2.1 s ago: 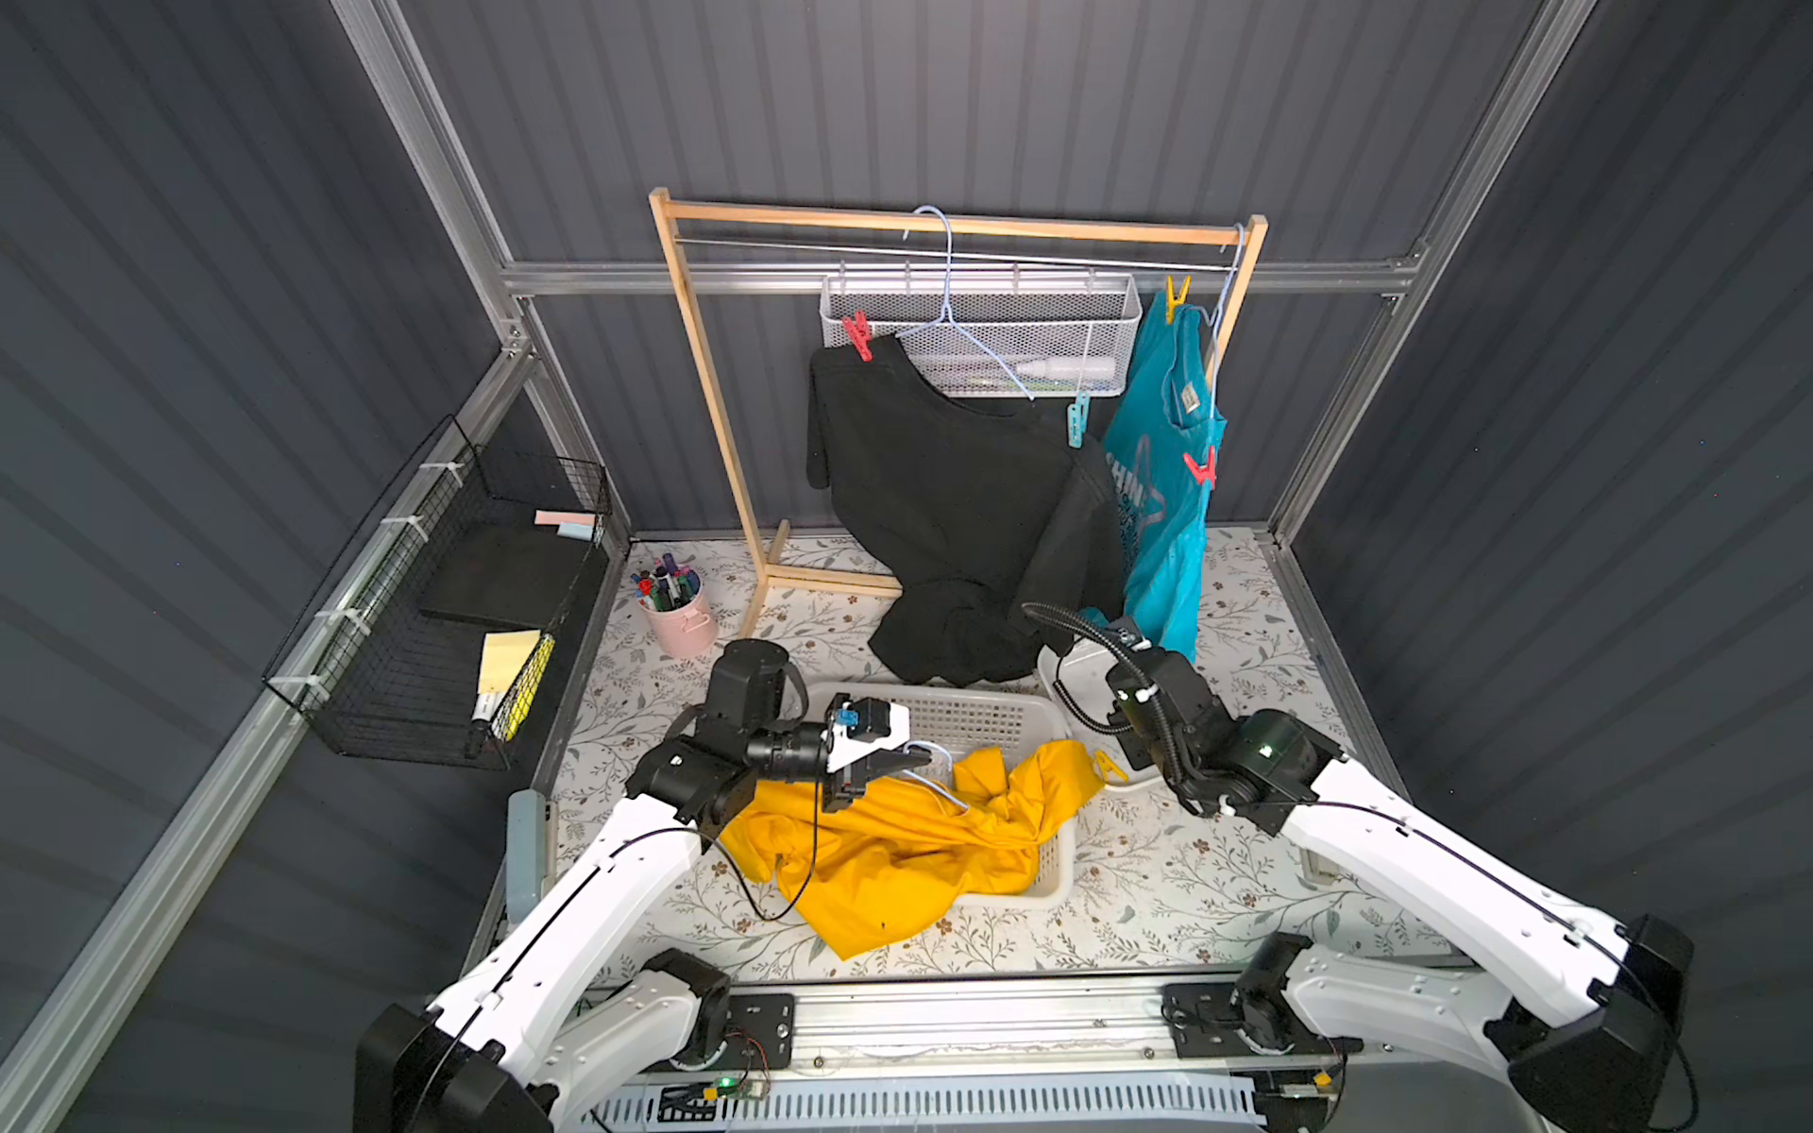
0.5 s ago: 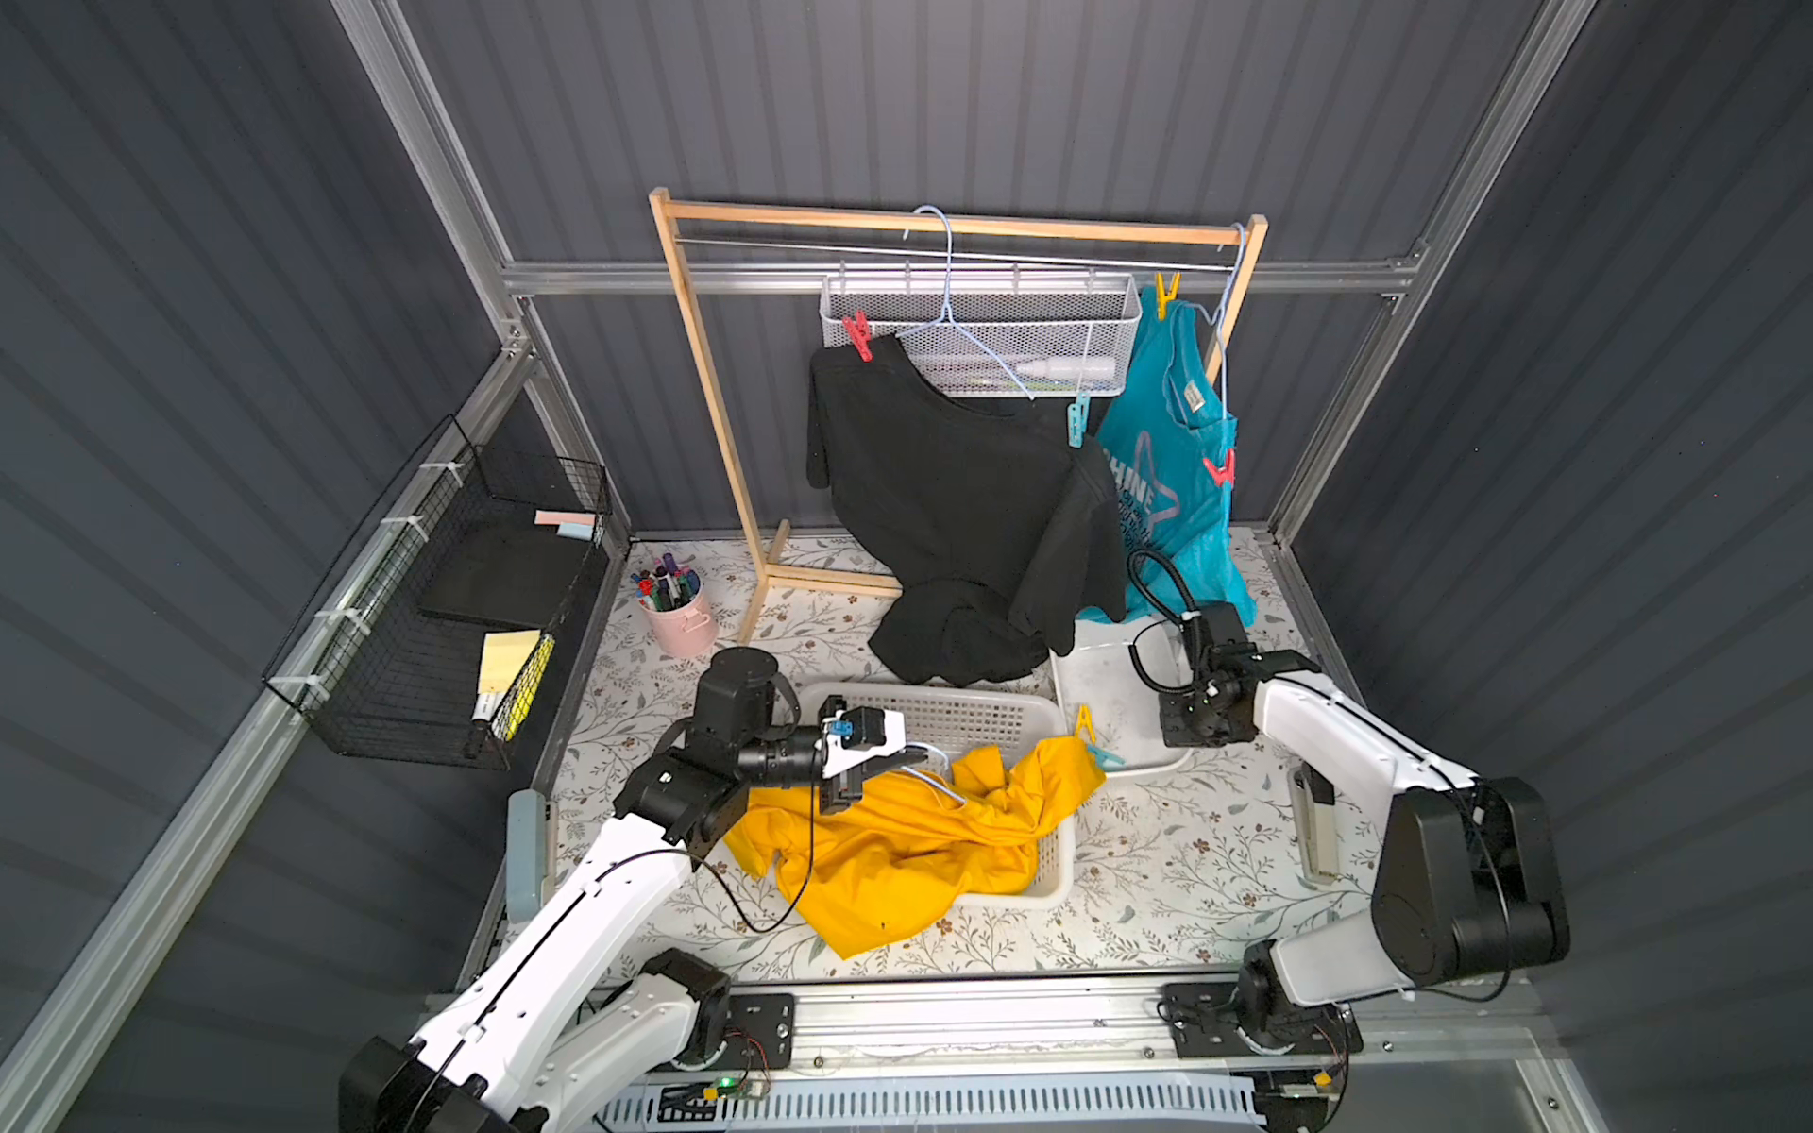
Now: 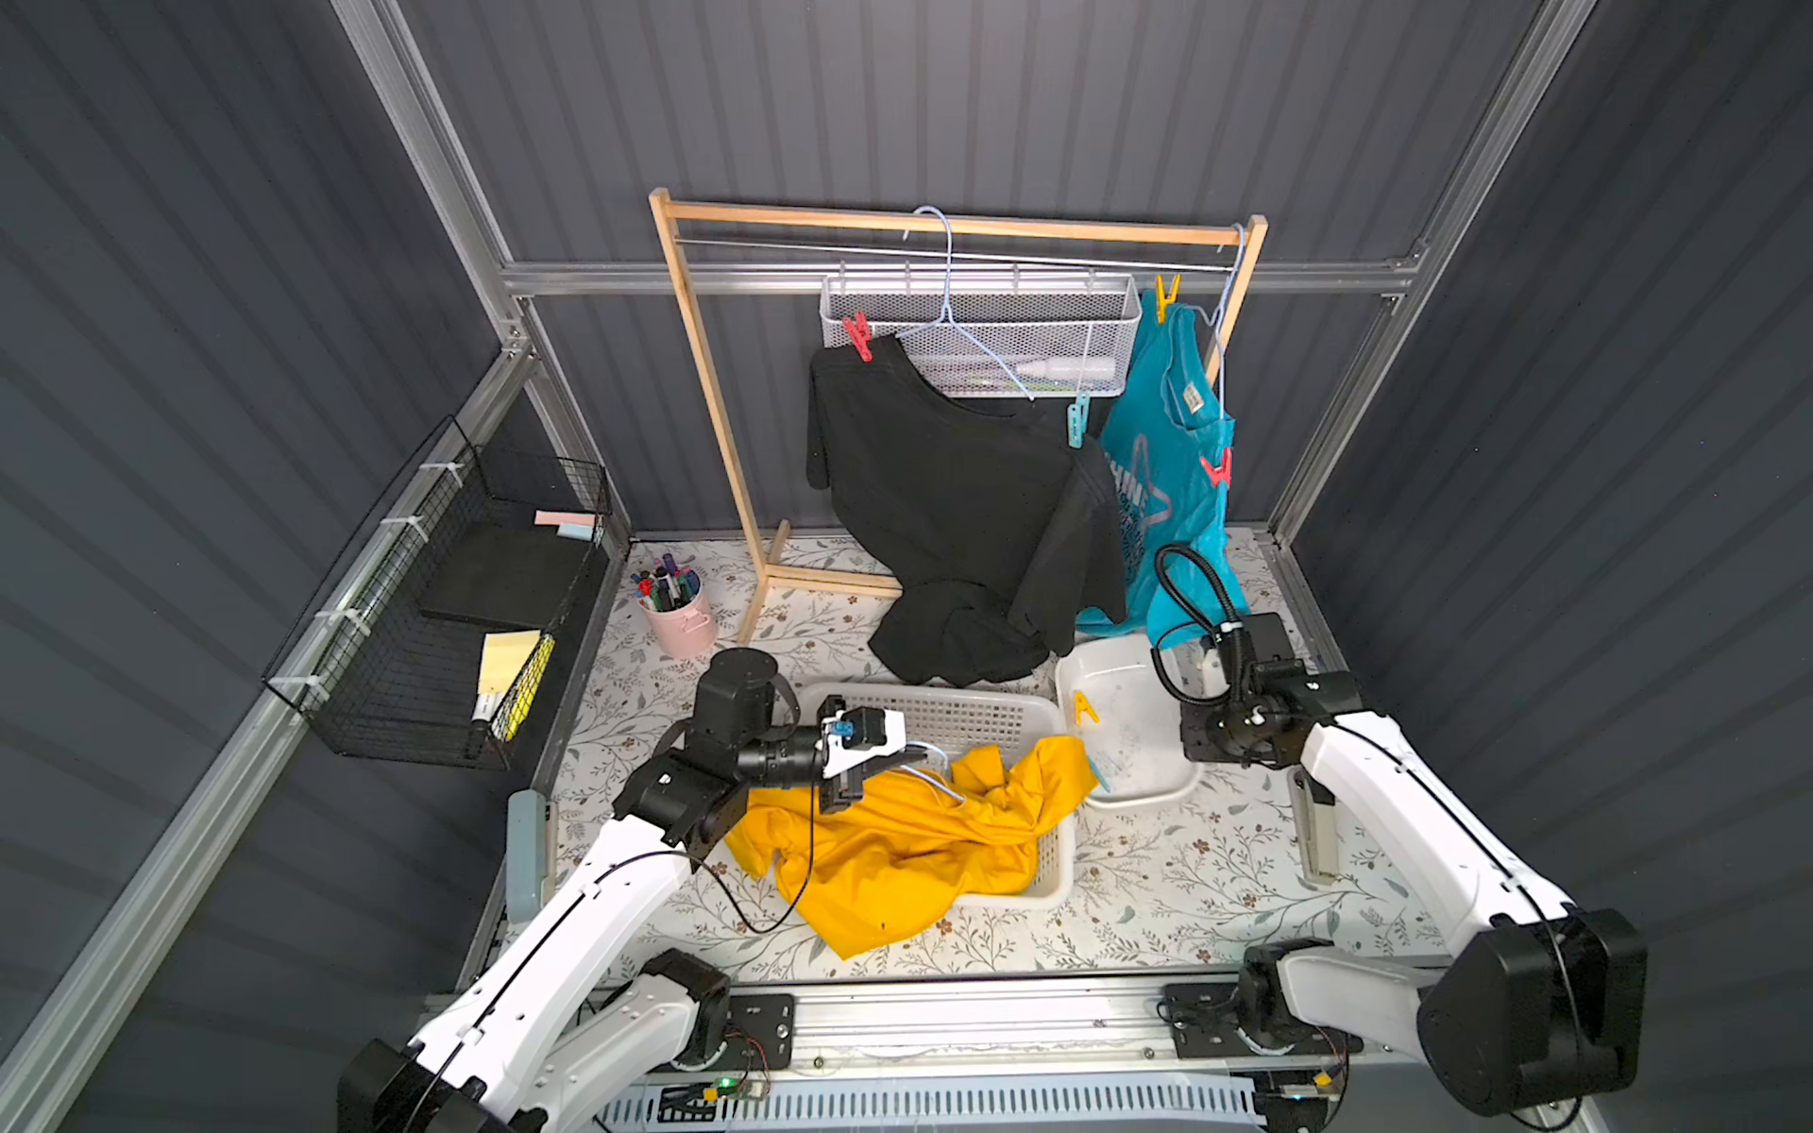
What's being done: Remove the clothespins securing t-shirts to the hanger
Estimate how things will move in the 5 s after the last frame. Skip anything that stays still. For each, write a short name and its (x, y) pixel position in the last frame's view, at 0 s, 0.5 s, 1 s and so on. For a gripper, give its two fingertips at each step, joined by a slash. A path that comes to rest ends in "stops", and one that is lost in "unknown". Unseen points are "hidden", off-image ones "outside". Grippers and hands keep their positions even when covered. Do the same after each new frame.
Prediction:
yellow t-shirt: (901, 841) (901, 841) (899, 832) (896, 818) (896, 808) (897, 798) stops
pale wire hanger: (909, 793) (909, 791) (908, 761) (904, 717) (905, 696) (906, 678) (906, 667) stops
robot's left gripper: (921, 746)/(922, 750) (920, 744)/(920, 748) (916, 721)/(917, 725) (908, 659)/(910, 662) (900, 619)/(903, 622) (911, 605)/(913, 607) (913, 603)/(916, 605) (916, 602)/(918, 605) (916, 604)/(918, 606) (911, 608)/(913, 611) (901, 606)/(903, 609)
robot's right gripper: (1192, 740)/(1205, 740) (1170, 755)/(1223, 756) (1138, 732)/(1205, 724) (1120, 730)/(1168, 709) (1111, 725)/(1151, 706) (1097, 729)/(1134, 722) (1094, 726)/(1132, 720) (1075, 719)/(1113, 708) (1047, 711)/(1076, 695) (1068, 707)/(1070, 706) (1099, 719)/(1102, 719)

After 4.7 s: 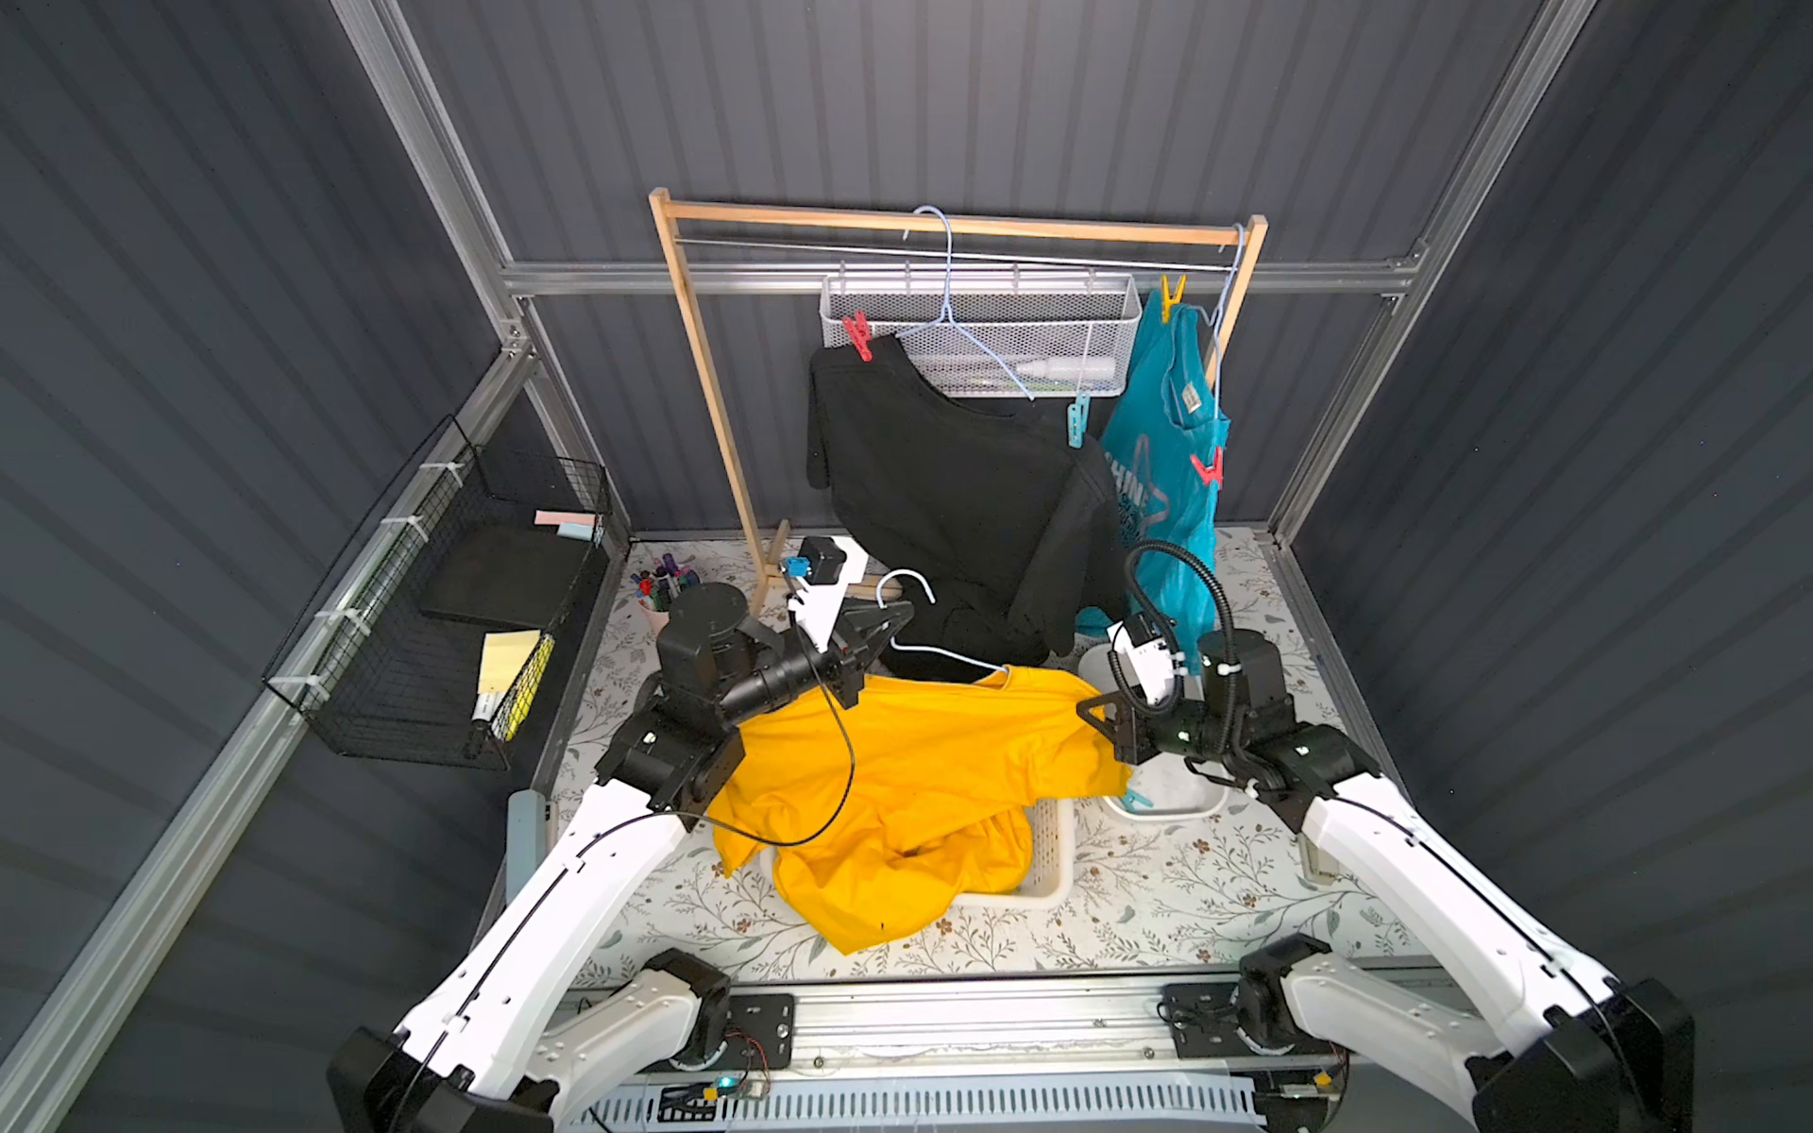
pale wire hanger: (898, 666) (891, 663) (885, 651) (877, 651) (869, 654) (874, 649) (887, 639) (900, 609) (907, 565) (911, 536) (949, 569)
robot's left gripper: (906, 605)/(908, 608) (892, 603)/(894, 605) (861, 590)/(864, 592) (846, 585)/(849, 587) (844, 588)/(847, 589) (847, 590)/(850, 591) (859, 577)/(861, 578) (872, 548)/(874, 549) (874, 507)/(876, 508) (868, 443)/(870, 444) (911, 498)/(914, 499)
robot's right gripper: (1079, 710)/(1082, 709) (1108, 724)/(1110, 724) (1125, 729)/(1128, 728) (1078, 709)/(1080, 708) (975, 719)/(976, 716) (980, 747)/(998, 719) (995, 753)/(1018, 721) (1007, 767)/(1039, 724) (1009, 778)/(1042, 732) stops

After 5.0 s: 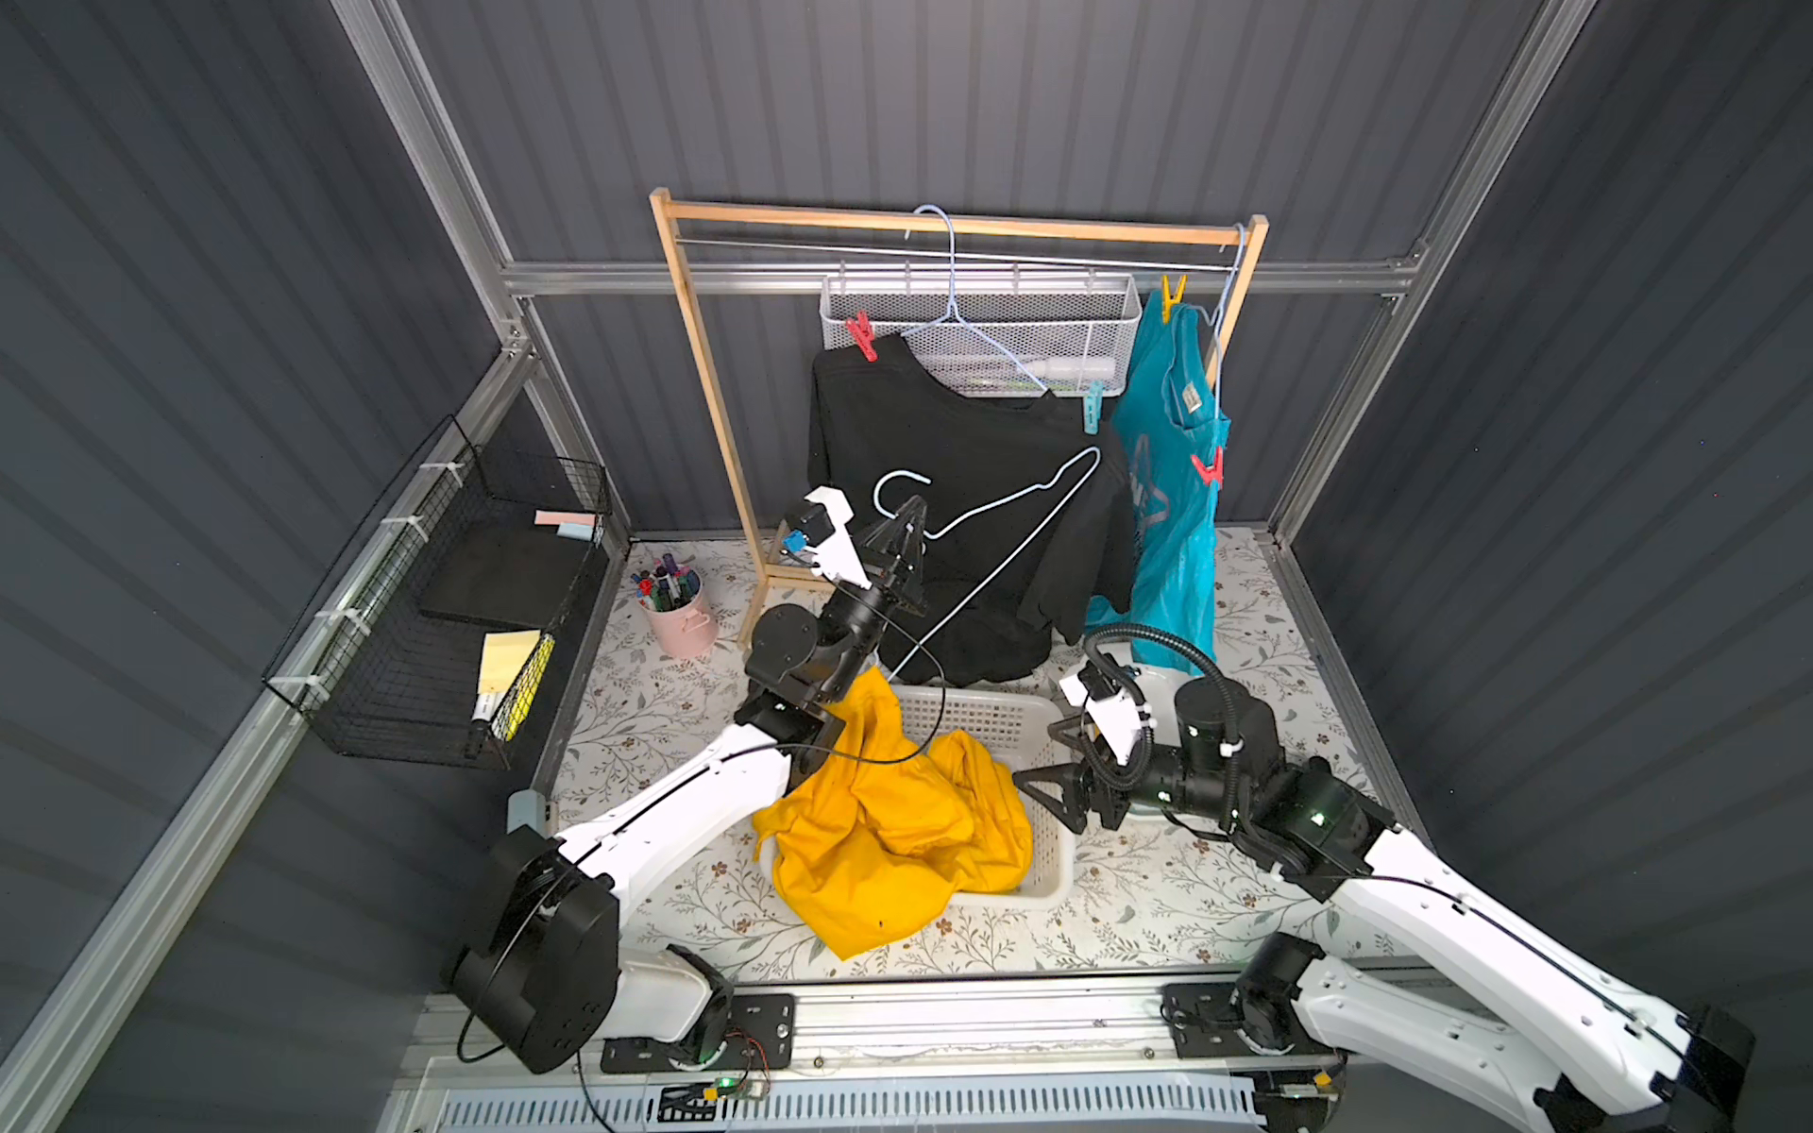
pale wire hanger: (949, 569) (921, 555) (889, 550) (881, 564) (867, 569) (861, 572) (856, 576) (856, 578) (842, 582) stops
robot's left gripper: (911, 498)/(914, 499) (867, 489)/(870, 489) (833, 508)/(836, 508) (823, 520)/(826, 520) (811, 523)/(814, 523) (798, 527)/(800, 526) (800, 527)/(802, 526) (798, 527)/(801, 526) (785, 512)/(787, 511) (779, 529)/(781, 527) (774, 536)/(776, 534)
robot's right gripper: (1015, 779)/(1049, 733) (1006, 777)/(1041, 734) (927, 738)/(955, 703) (846, 749)/(864, 715) (831, 743)/(834, 736) (832, 797)/(833, 793) (837, 820)/(841, 807) (901, 834)/(941, 772) (887, 797)/(933, 739) (860, 786)/(891, 723) (828, 790)/(849, 748)

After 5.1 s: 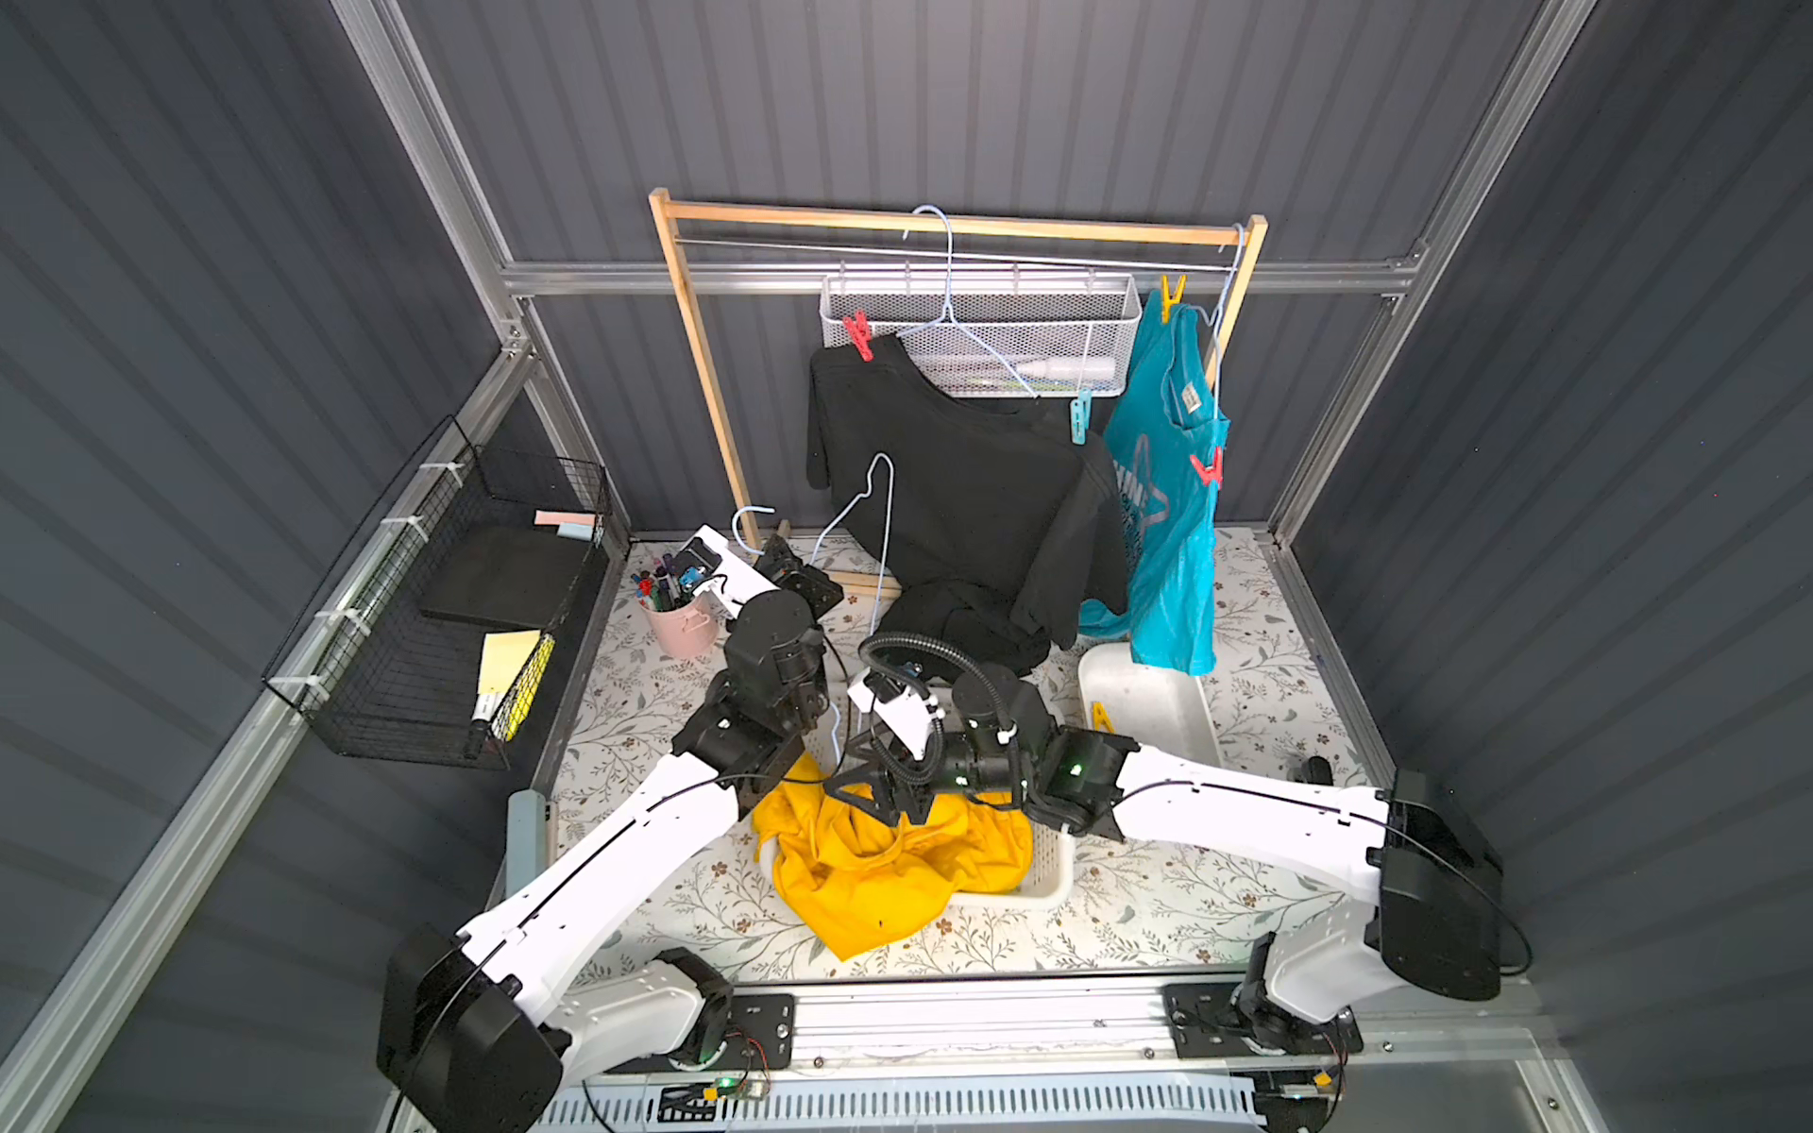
pale wire hanger: (833, 592) (825, 587) (796, 611) (796, 617) (826, 547) (825, 440) (803, 373) (785, 346) (776, 320) (776, 326) (802, 346)
robot's left gripper: (772, 536)/(774, 534) (766, 537)/(768, 535) (722, 565)/(779, 515) (730, 556)/(806, 521) (716, 597)/(803, 579) (731, 625)/(819, 624) (751, 647)/(836, 658) (762, 663)/(844, 677) stops
robot's right gripper: (825, 790)/(846, 752) (824, 766)/(828, 759) (873, 751)/(875, 748) (918, 732)/(920, 729) (922, 649)/(925, 646) (894, 585)/(897, 583) (865, 505)/(868, 503) (832, 464)/(835, 463) (830, 444)/(833, 443) (826, 461)/(829, 461) (807, 495)/(847, 491)

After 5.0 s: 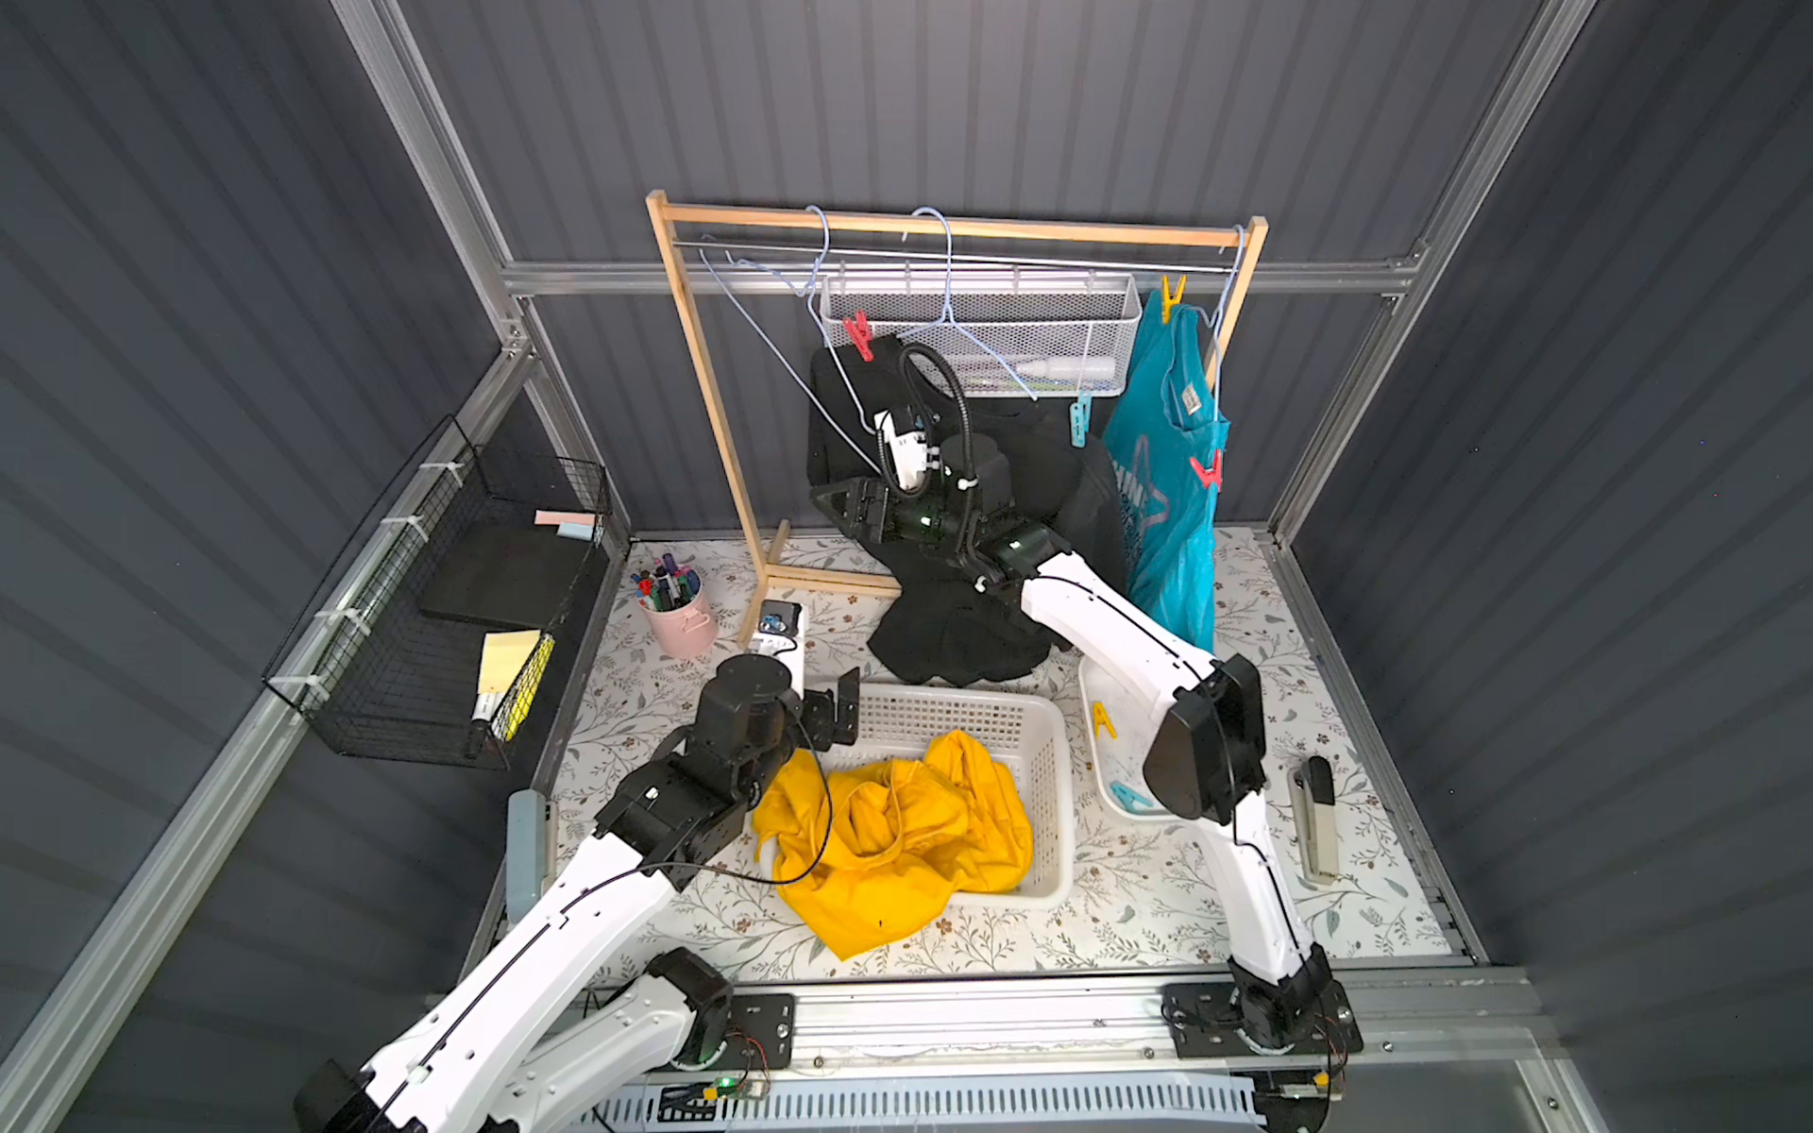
pale wire hanger: (802, 346) (853, 354) stops
robot's left gripper: (773, 655)/(854, 667) (778, 660)/(858, 672) (793, 701)/(869, 709) (768, 766)/(846, 766) (780, 794)/(838, 786) (834, 776)/(836, 775) (914, 719)/(915, 718) (967, 764)/(968, 764) (936, 753)/(969, 757) (925, 721)/(988, 734) (906, 658)/(974, 682)
robot's right gripper: (807, 495)/(847, 491) (874, 554)/(915, 537) (991, 673)/(1035, 636) (1054, 758)/(1099, 716) (1070, 766)/(1117, 723) (1071, 768)/(1120, 727) (1079, 768)/(1132, 730) (1085, 769)/(1139, 731) (1086, 771)/(1140, 734) (1110, 771)/(1168, 729) (1097, 691)/(1162, 642)

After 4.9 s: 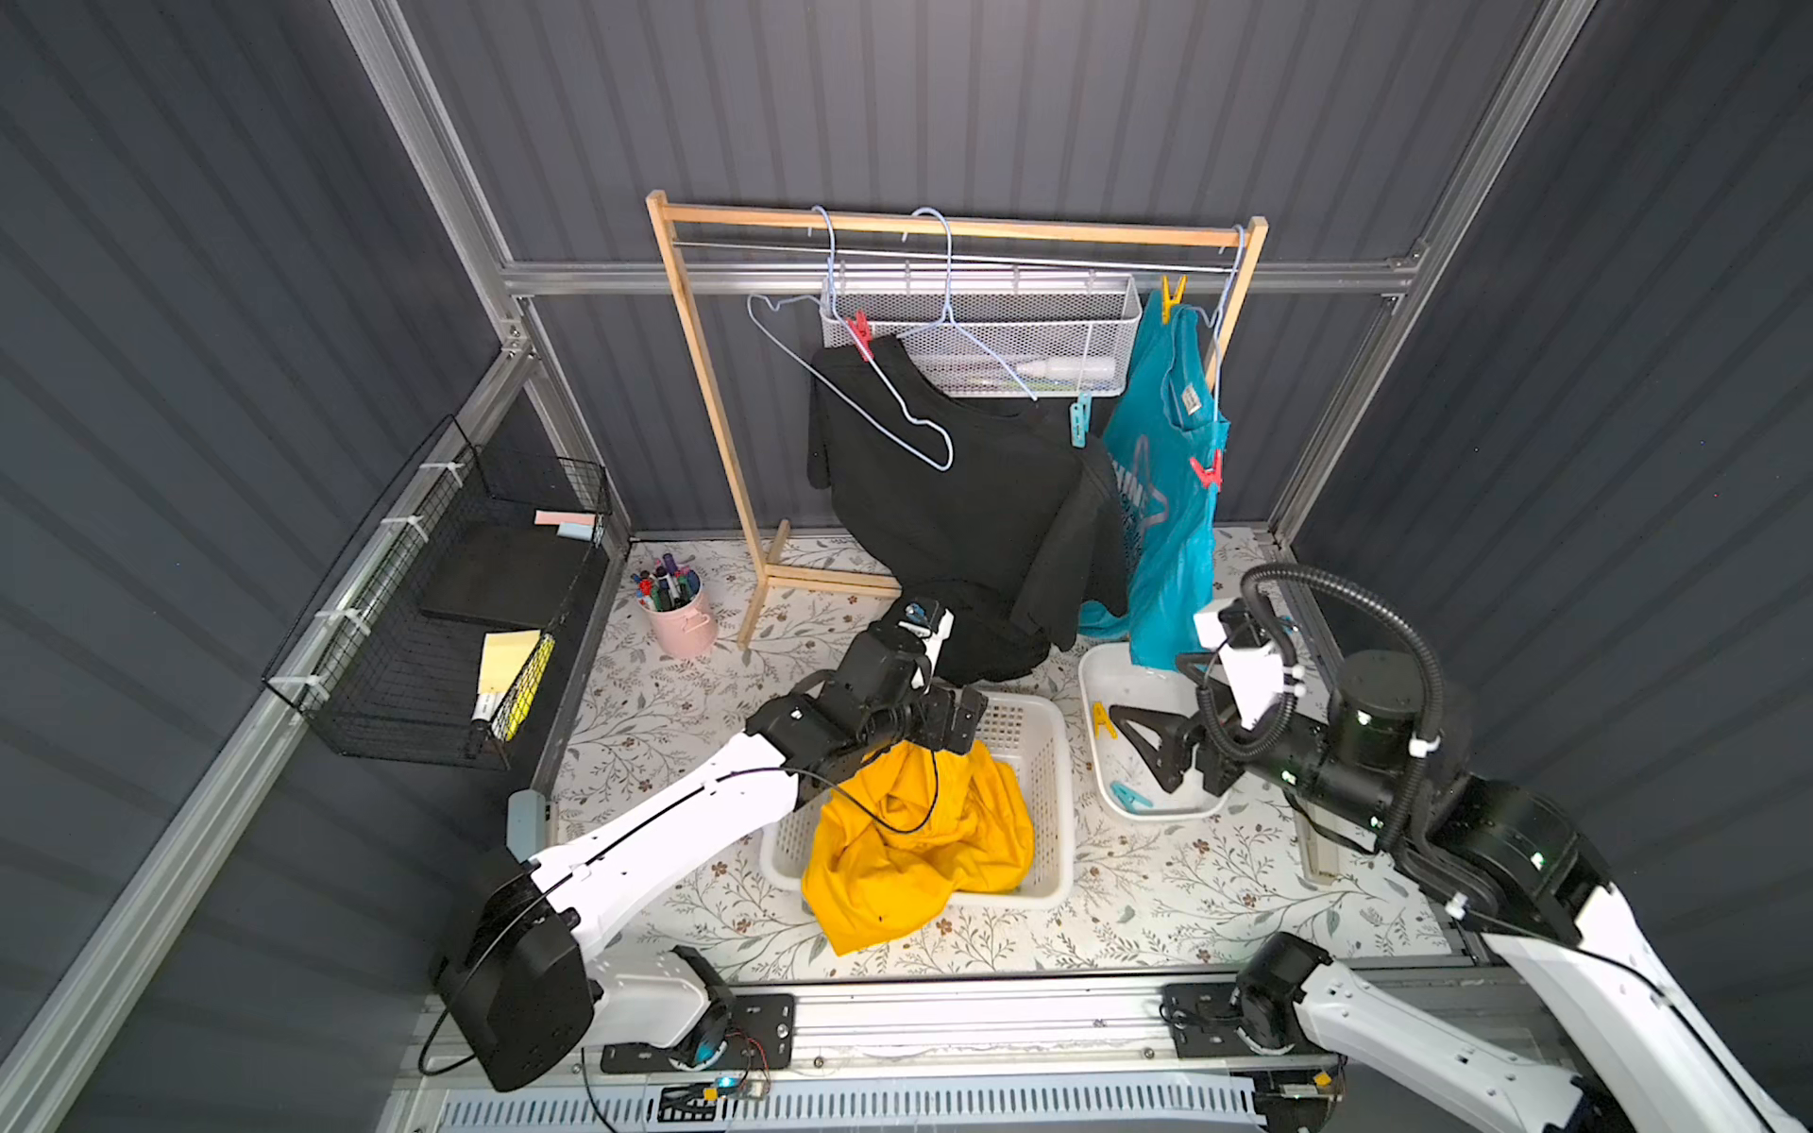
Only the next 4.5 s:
black t-shirt: (966, 516) (966, 516) (966, 516) (965, 517) (962, 518) (956, 515) (949, 503) (957, 496) (969, 491) (1010, 501)
light blue wire hanger: (957, 340) (957, 340) (957, 340) (956, 341) (954, 343) (952, 340) (952, 320) (962, 303) (982, 291) (1038, 305)
red clothespin: (858, 337) (858, 337) (858, 337) (858, 337) (858, 336) (855, 331) (853, 317) (861, 307) (875, 295) (939, 289)
teal clothespin: (1079, 419) (1079, 419) (1079, 419) (1075, 423) (1069, 428) (1065, 422) (1065, 402) (1078, 381) (1100, 377) (1146, 418)
robot's left gripper: (910, 670)/(978, 692) (879, 635)/(945, 659) (869, 613)/(933, 646) (847, 623)/(911, 654) stops
robot's right gripper: (1111, 711)/(1174, 663) (1089, 568)/(1153, 533) (1069, 480)/(1123, 447) (1054, 482)/(1093, 456) (1066, 471)/(1081, 462) (1051, 464)/(1054, 462) (1050, 443)/(1052, 442) (1079, 415)/(1082, 414) (1096, 409)/(1099, 408) (1138, 443)/(1141, 441)

